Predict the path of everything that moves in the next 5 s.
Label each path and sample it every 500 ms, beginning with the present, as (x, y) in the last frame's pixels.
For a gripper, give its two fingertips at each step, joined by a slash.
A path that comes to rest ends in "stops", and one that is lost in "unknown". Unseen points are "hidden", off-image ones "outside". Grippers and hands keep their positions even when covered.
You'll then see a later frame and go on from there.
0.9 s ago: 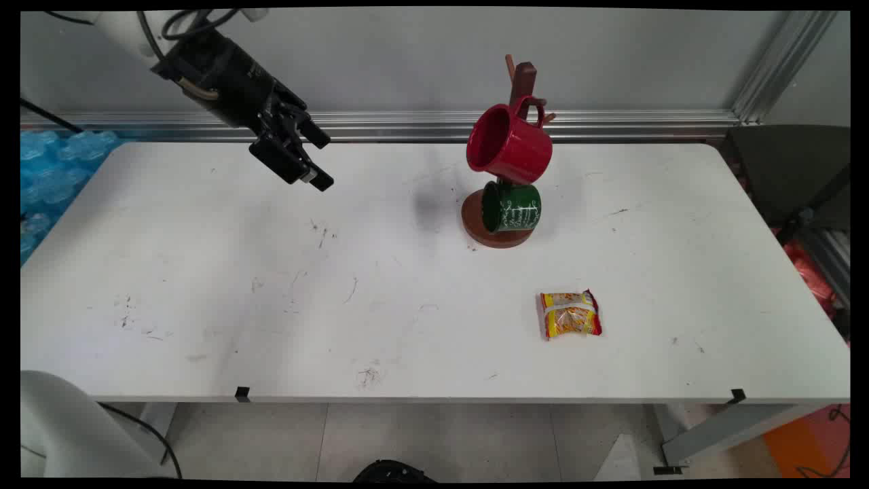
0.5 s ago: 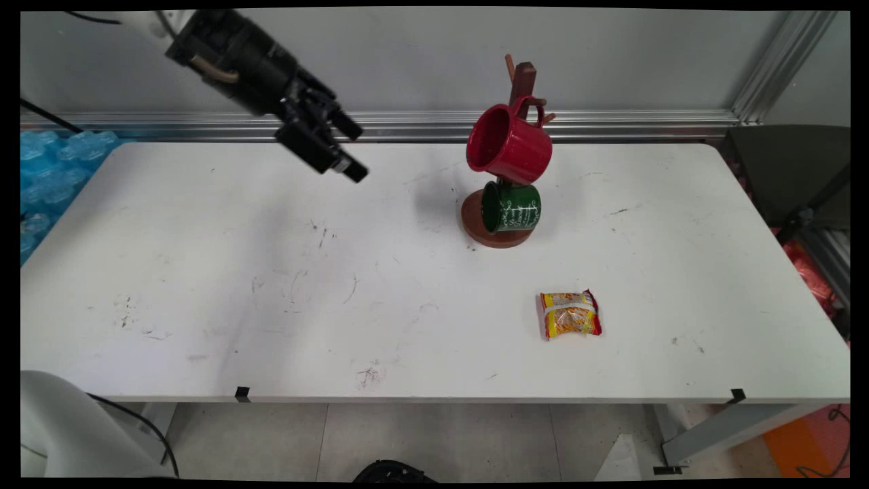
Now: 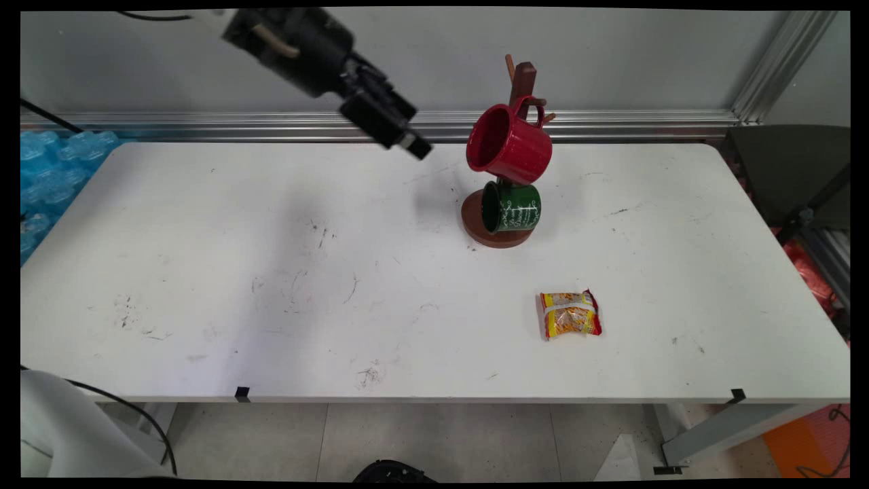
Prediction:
red mug: (511, 143) (511, 143) (511, 143) (511, 143) (511, 143) (511, 140) (511, 147) (512, 154) (501, 160) (443, 156) (388, 151)
black robot gripper: (425, 151)/(411, 114) (490, 141)/(471, 119) (518, 147)/(503, 130) (535, 152)/(516, 133) (532, 151)/(523, 140) (526, 151)/(520, 144) (525, 159)/(520, 152) (525, 168)/(520, 160) (513, 175)/(508, 167) (450, 173)/(447, 164) (391, 169)/(389, 160)

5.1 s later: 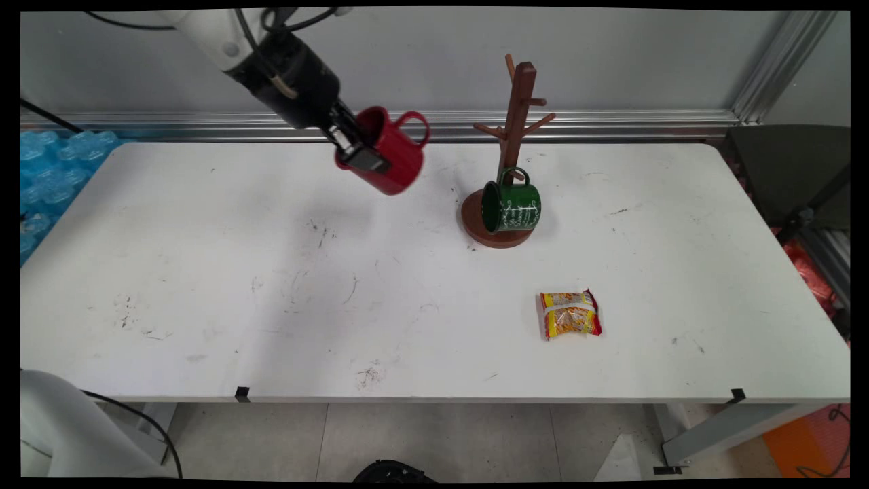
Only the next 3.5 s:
red mug: (382, 149) (349, 141) (337, 144) (338, 160) (337, 175) (335, 190) (333, 197) (334, 201)
black robot gripper: (384, 168)/(383, 159) (349, 161)/(349, 152) (335, 166)/(335, 158) (333, 181)/(334, 173) (330, 195)/(331, 187) (327, 208)/(328, 200) (325, 216)/(326, 207) (325, 222)/(328, 212)

